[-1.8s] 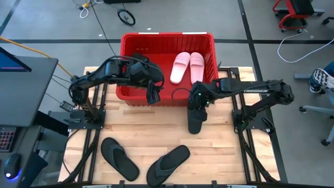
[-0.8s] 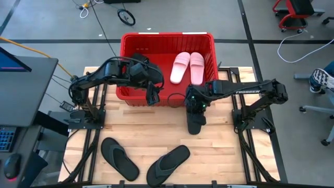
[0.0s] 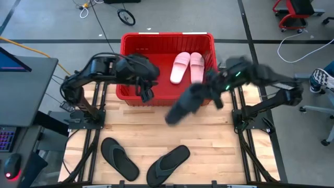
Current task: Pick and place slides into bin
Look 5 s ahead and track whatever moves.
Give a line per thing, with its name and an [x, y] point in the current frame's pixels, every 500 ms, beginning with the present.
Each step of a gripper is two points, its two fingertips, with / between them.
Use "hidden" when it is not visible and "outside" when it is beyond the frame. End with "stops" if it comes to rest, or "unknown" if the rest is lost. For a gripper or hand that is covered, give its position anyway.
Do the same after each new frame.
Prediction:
black slide sandal: [183, 107] [175, 69] [170, 64] [166, 65] [166, 66] stops
robot's left gripper: [157, 79]/[158, 83] [148, 56]/[150, 58] [145, 50]/[147, 52] [144, 52]/[146, 54] [144, 52]/[146, 54] [154, 60]/[155, 60] [156, 66]/[156, 66] [158, 69]/[158, 69] [155, 75]/[155, 75] [149, 78]/[149, 78] [153, 73]/[153, 73]
robot's right gripper: [191, 97]/[191, 97] [176, 55]/[176, 55] [167, 58]/[167, 58] [161, 55]/[162, 52] [162, 51]/[165, 47] [174, 59]/[176, 55] [189, 68]/[189, 62] [192, 66]/[193, 60] [191, 66]/[191, 61] [191, 66]/[192, 61] [193, 75]/[193, 70]

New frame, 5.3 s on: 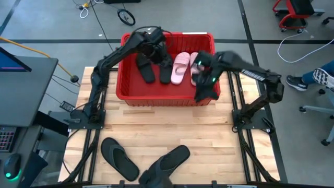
black flip-flop: [168, 166] [168, 166] [168, 166] [168, 166] [168, 164] [172, 155] [176, 150] [178, 146] [177, 147] [180, 138] [183, 107]
robot's left gripper: [163, 66]/[164, 67] [166, 67]/[167, 68] [169, 80]/[170, 82] [175, 82]/[176, 84] [176, 83]/[176, 85] [175, 84]/[176, 85] [175, 86]/[176, 87] [175, 90]/[176, 91] [177, 89]/[178, 90] [177, 90]/[177, 91] [168, 84]/[168, 85]
robot's right gripper: [196, 102]/[194, 99] [193, 142]/[190, 138] [184, 145]/[182, 139] [182, 156]/[180, 151] [179, 159]/[176, 154] [185, 146]/[185, 141] [184, 147]/[184, 142] [181, 154]/[180, 148] [178, 158]/[177, 153] [178, 150]/[178, 149] [184, 120]/[184, 120]

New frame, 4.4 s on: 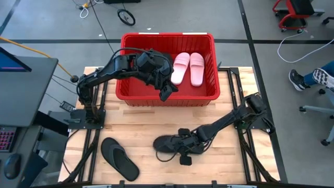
black flip-flop: [179, 145] [182, 113] [185, 82] [188, 73] [185, 87] [184, 92] stops
robot's left gripper: [177, 90]/[178, 91] [170, 87]/[170, 87] [165, 78]/[164, 78] [166, 78]/[166, 79] [166, 79]/[166, 80] [166, 80]/[166, 80] [149, 111]/[150, 112] [142, 151]/[143, 152] [125, 164]/[125, 164] [122, 154]/[127, 155] [124, 151]/[128, 152]
robot's right gripper: [176, 152]/[176, 151] [182, 133]/[182, 133] [195, 73]/[195, 73] [184, 79]/[184, 79] [181, 91]/[181, 91] [184, 95]/[184, 90] [192, 87]/[192, 81] [201, 91]/[201, 85] [199, 99]/[198, 92] [199, 102]/[198, 95] [199, 102]/[198, 95]

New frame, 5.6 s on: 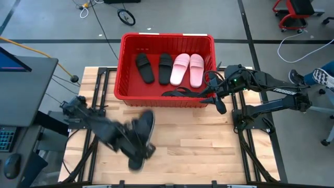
black flip-flop: [141, 139] [146, 117] [151, 95] [155, 83] [156, 85] [158, 87] stops
robot's left gripper: [148, 142]/[149, 142] [153, 79]/[153, 80] [151, 75]/[151, 75] [154, 87]/[154, 89] [156, 84]/[156, 90] [156, 74]/[157, 82] [148, 63]/[152, 71] [132, 85]/[135, 93] [130, 111]/[131, 119] [130, 116]/[129, 122] [120, 130]/[114, 137]
robot's right gripper: [199, 102]/[198, 95] [199, 102]/[198, 95] [199, 102]/[198, 96] [198, 99]/[198, 93] [198, 99]/[198, 94] [199, 99]/[199, 93] [219, 97]/[218, 91] [234, 95]/[233, 89] [228, 105]/[226, 99] [222, 108]/[220, 103] [224, 110]/[221, 104]

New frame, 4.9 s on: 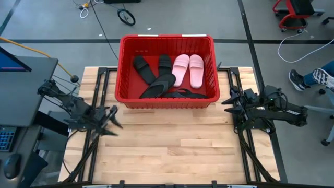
robot's left gripper: [124, 127]/[120, 134] [109, 123]/[103, 131] [112, 126]/[106, 134] [119, 131]/[113, 138] [121, 131]/[115, 138] stops
robot's right gripper: [224, 109]/[221, 103] [229, 109]/[225, 103] [219, 111]/[216, 105] [219, 112]/[215, 106] [231, 122]/[225, 117] [228, 135]/[222, 130] [225, 136]/[220, 131] [221, 137]/[216, 132] stops

